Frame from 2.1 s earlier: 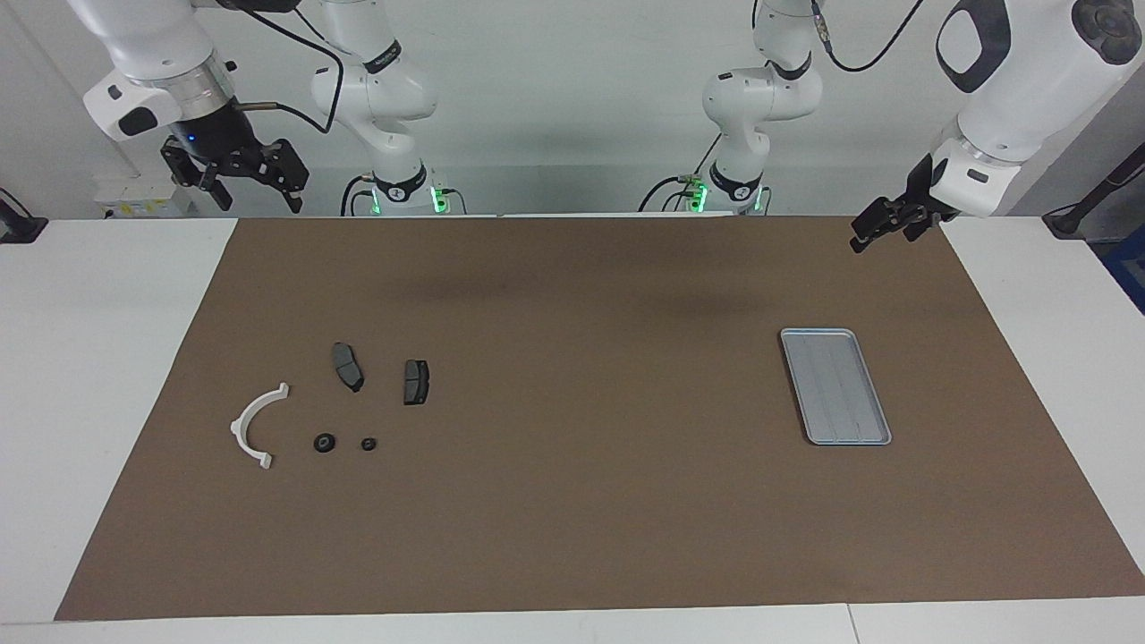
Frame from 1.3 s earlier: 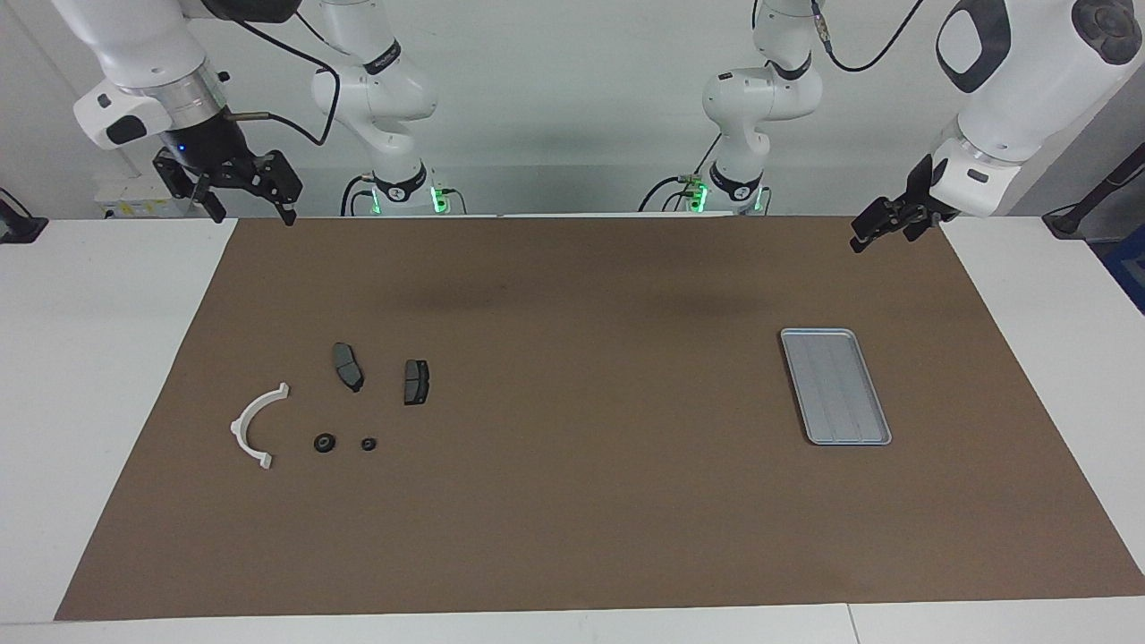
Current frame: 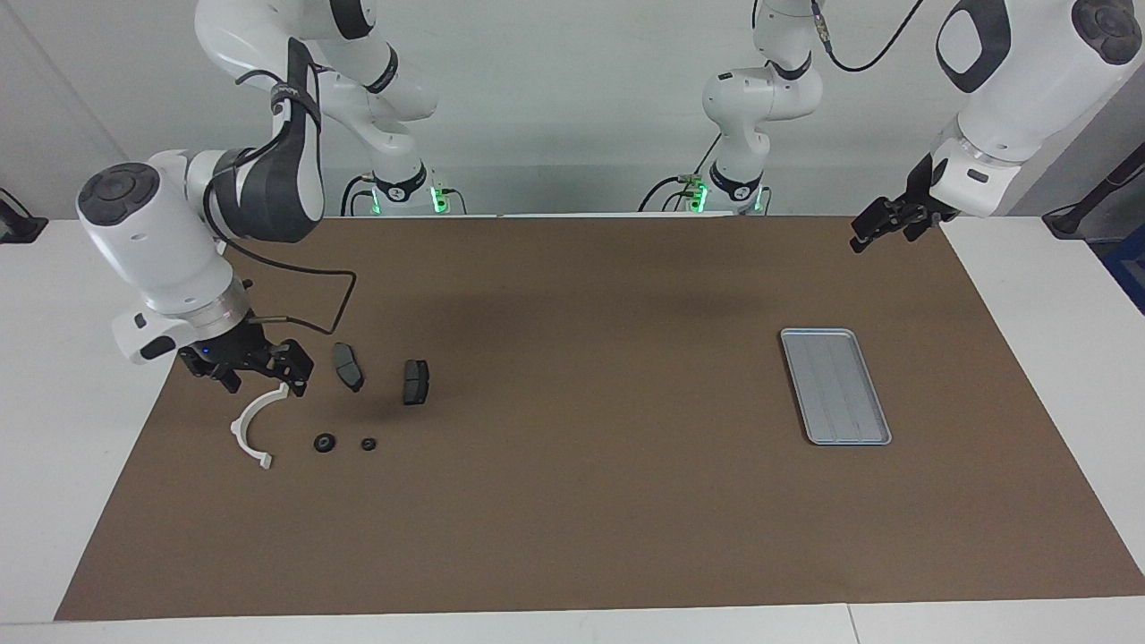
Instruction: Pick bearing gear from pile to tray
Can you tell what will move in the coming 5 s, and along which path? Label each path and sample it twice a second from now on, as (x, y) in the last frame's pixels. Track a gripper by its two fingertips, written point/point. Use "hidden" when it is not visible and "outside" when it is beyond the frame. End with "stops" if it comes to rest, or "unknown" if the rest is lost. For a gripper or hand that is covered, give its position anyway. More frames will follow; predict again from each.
larger black bearing gear: (324, 442) (324, 442) (324, 442) (324, 442) (324, 442) (324, 442) (324, 442) (330, 436) (410, 401) (518, 366) (566, 377)
robot's right gripper: (237, 387)/(298, 390) (254, 430)/(312, 433) (270, 446)/(326, 449) (287, 437)/(339, 438) (293, 435)/(345, 436) (309, 439)/(336, 439) (313, 440)/(332, 440) (317, 433)/(338, 433) (390, 398)/(412, 399) (513, 362)/(534, 363) (566, 372)/(584, 373)

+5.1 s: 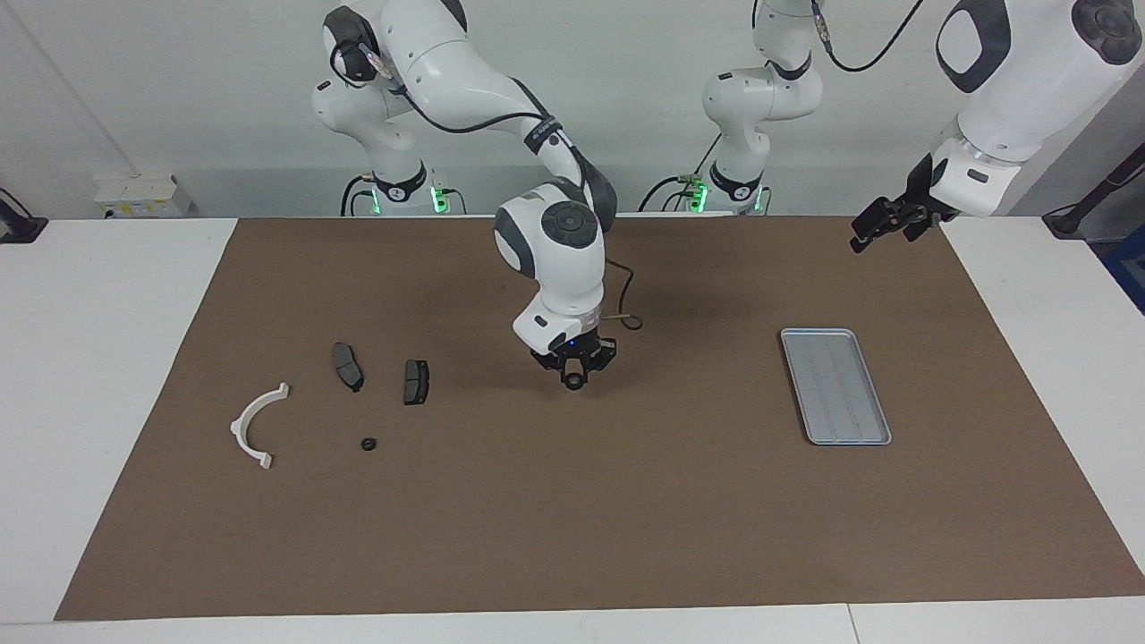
robot's left gripper: (859, 248)/(908, 236) (859, 248)/(908, 236) (860, 248)/(908, 236) (867, 255)/(915, 243) (828, 286)/(872, 269) (686, 335)/(727, 311) (609, 405)/(649, 380) (574, 395)/(616, 375) (572, 391)/(613, 373) (576, 392)/(606, 379) (580, 384)/(595, 378)
robot's right gripper: (564, 380)/(583, 380) (573, 377)/(591, 377) (577, 378)/(594, 378) (567, 375)/(605, 375) (496, 370)/(551, 372) (333, 406)/(396, 399) (309, 437)/(371, 426) (331, 457)/(387, 447) (340, 452)/(393, 442) (343, 448)/(390, 439) (362, 447)/(380, 444)

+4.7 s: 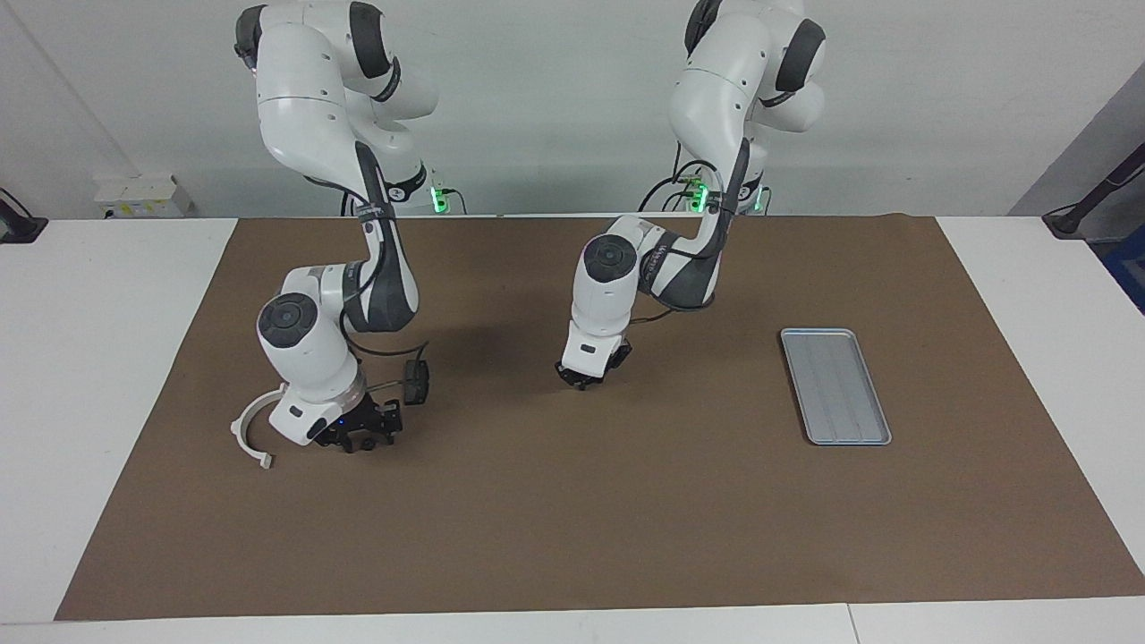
larger black bearing gear: (585, 377) (589, 377) (716, 367) (803, 358) (817, 355) stops
smaller black bearing gear: (367, 444) (369, 444) (390, 426) (502, 373) (579, 351) (598, 364) stops
robot's left gripper: (580, 386)/(596, 380) (599, 384)/(614, 377) (714, 375)/(730, 368) (816, 363)/(832, 359) (808, 361)/(824, 359) (812, 365)/(828, 363) (807, 365)/(831, 362) (779, 368)/(823, 361) (705, 367)/(747, 354) (609, 374)/(650, 358) (588, 376)/(629, 359)
robot's right gripper: (350, 448)/(389, 440) (364, 447)/(378, 444) (381, 431)/(395, 429) (513, 369)/(527, 368) (598, 350)/(611, 350) (596, 367)/(608, 367) (593, 369)/(605, 369) (581, 368)/(617, 368) (498, 386)/(552, 388) (346, 369)/(410, 368) (237, 287)/(306, 287)

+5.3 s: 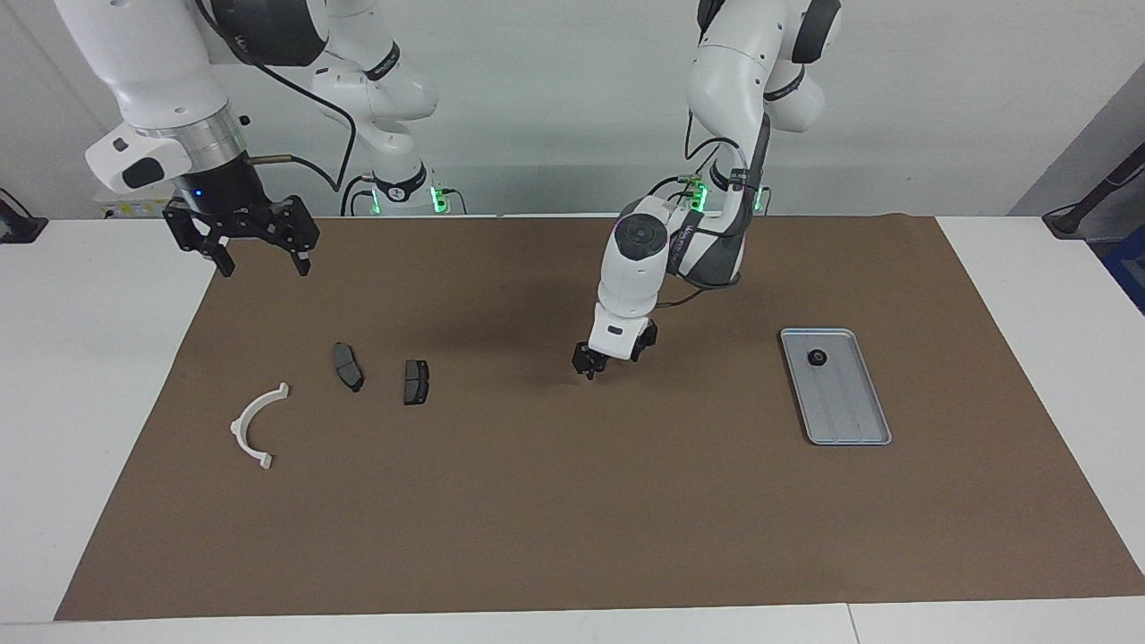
smaller black bearing gear: (599, 367) (599, 367) (599, 367) (599, 367) (690, 374) (807, 383) (841, 392) stops
robot's left gripper: (589, 375)/(629, 359) (587, 374)/(619, 360) (583, 375)/(615, 361) (597, 371)/(608, 367) (710, 381)/(720, 376) (819, 390)/(830, 386) (839, 396)/(850, 393) (833, 397)/(849, 393) (844, 377)/(889, 366) (886, 295)/(935, 283) (900, 262)/(948, 250)
robot's right gripper: (232, 262)/(303, 262) (224, 238)/(290, 240) stops

